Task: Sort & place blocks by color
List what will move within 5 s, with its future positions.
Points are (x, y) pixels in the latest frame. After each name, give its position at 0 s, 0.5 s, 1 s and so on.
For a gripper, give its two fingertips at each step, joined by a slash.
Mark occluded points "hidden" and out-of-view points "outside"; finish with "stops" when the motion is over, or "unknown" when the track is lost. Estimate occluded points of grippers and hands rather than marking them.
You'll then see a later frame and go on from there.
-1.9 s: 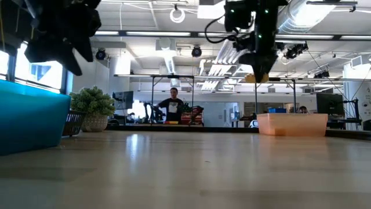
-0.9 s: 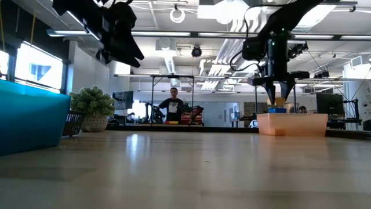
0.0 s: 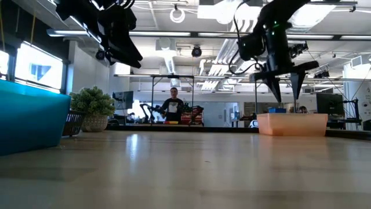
red block: hidden hidden hidden hidden hidden hidden hidden (301, 108) (222, 64) (185, 12) hidden
robot's left gripper: (141, 66)/(142, 60) (141, 66)/(142, 60) (141, 65)/(143, 59) (142, 64)/(144, 57) (143, 64)/(145, 57) (143, 63)/(146, 55) (143, 63)/(146, 55) (143, 59)/(145, 48) (145, 52)/(146, 38) (154, 33)/(154, 16) outside
robot's right gripper: (281, 103)/(296, 100) (289, 88)/(308, 84) (324, 80)/(351, 73) (366, 100)/outside outside outside outside (296, 111)/(308, 115) (218, 66)/(225, 73) (180, 9)/(184, 20) outside

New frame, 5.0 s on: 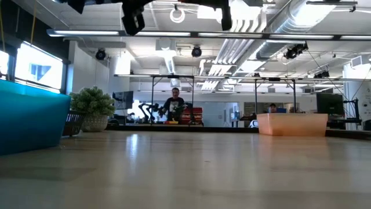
red block: hidden hidden hidden hidden hidden hidden (173, 0) (173, 1) (171, 17) (161, 30) (142, 42)
robot's left gripper: outside outside outside outside outside outside (177, 5)/outside (176, 2)/outside (176, 12)/(175, 3) (168, 22)/(168, 14) (150, 46)/(150, 42)
robot's right gripper: outside outside outside outside outside outside outside outside/(170, 3) (170, 1)/(179, 18) outside/(194, 15) (192, 12)/(200, 24)

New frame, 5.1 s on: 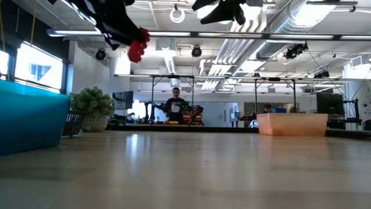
red block: (139, 45) (101, 57) (60, 77) (59, 79) (55, 81) (56, 85) (56, 95) hidden hidden hidden hidden
robot's left gripper: (147, 46)/(147, 42) (112, 56)/(111, 55) (73, 78)/(70, 78) (72, 80)/(70, 80) (63, 84)/(60, 83) (66, 86)/(63, 85) (60, 100)/(57, 100) (55, 109)/(47, 108) (58, 101)/(48, 99) (97, 66)/(94, 61) (104, 21)/(101, 12)
robot's right gripper: (193, 11)/(201, 23) (194, 9)/(201, 21) (196, 17)/(203, 25) (206, 36)/(213, 37) (208, 30)/(216, 28) (215, 33)/(224, 32) (213, 41)/(221, 38) (212, 43)/(220, 40) (211, 43)/(219, 41) (210, 52)/(216, 53) (211, 65)/(217, 69)

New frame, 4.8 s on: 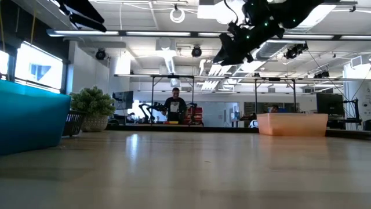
robot's left gripper: (107, 32)/(105, 25) (104, 23)/(99, 12) (109, 30)/(104, 20) (111, 46)/(103, 35) (109, 53)/(100, 44) (108, 62)/(98, 50) (102, 35)/(85, 22) (101, 32)/(88, 20) (106, 58)/(106, 49) (104, 60)/(106, 52) (105, 60)/(106, 52)
robot's right gripper: (214, 63)/(221, 66) (213, 56)/(218, 61) (233, 60)/(237, 67) (263, 53)/(262, 64) (266, 66)/(265, 74) (265, 71)/(266, 78) (265, 70)/(266, 80) (269, 92)/(274, 99) (266, 79)/(270, 89) (266, 81)/(270, 90) (266, 83)/(270, 91)

